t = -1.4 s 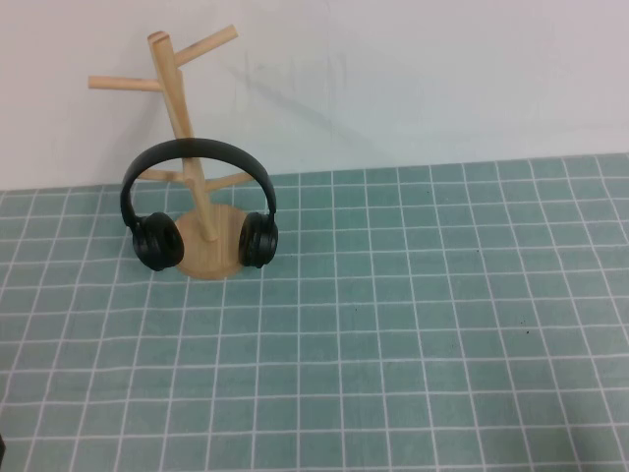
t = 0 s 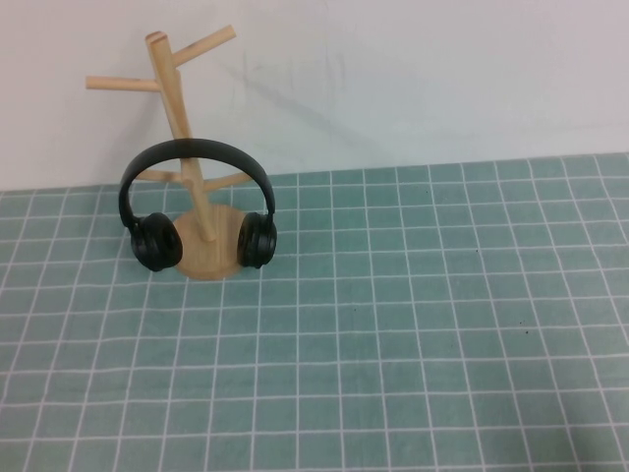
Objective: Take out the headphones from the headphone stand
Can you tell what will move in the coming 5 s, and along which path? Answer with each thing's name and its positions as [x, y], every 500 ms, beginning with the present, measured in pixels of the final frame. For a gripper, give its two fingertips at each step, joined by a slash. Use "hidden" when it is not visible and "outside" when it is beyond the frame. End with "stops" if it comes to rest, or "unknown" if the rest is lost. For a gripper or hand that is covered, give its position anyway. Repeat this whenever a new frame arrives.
black headphones: [199, 206] [199, 206] [199, 206] [199, 206] [194, 202] [193, 208] [195, 210] [202, 210] [222, 212] [259, 278] [295, 345]
robot's left gripper: outside outside [115, 198]/[118, 199] [97, 128]/[141, 160] [103, 120]/[144, 150] [110, 127]/[145, 158] [124, 127]/[144, 146] [133, 136]/[137, 140] [124, 129]/[129, 133] [169, 338]/[174, 339] [229, 359]/[234, 360]

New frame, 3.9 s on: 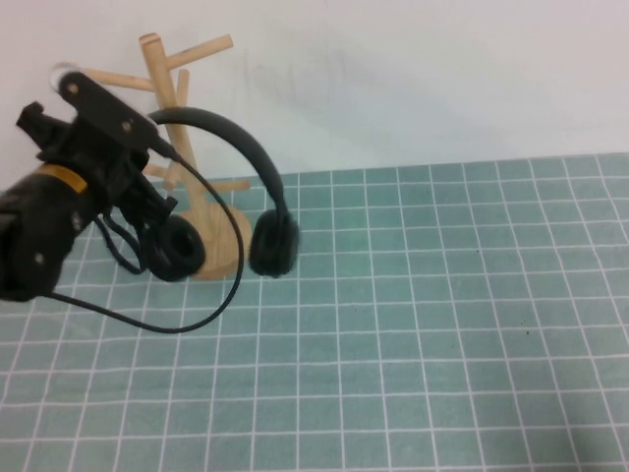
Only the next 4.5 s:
black headphones: [215, 199] [251, 265] [288, 331] [316, 385] stops
robot's left gripper: [127, 120]/[132, 124] [169, 298]/[174, 299] [218, 371]/[223, 372] [238, 345]/[242, 347] [233, 323]/[257, 334] [218, 282]/[219, 283] [169, 330]/[170, 330] [121, 305]/[121, 305] outside outside

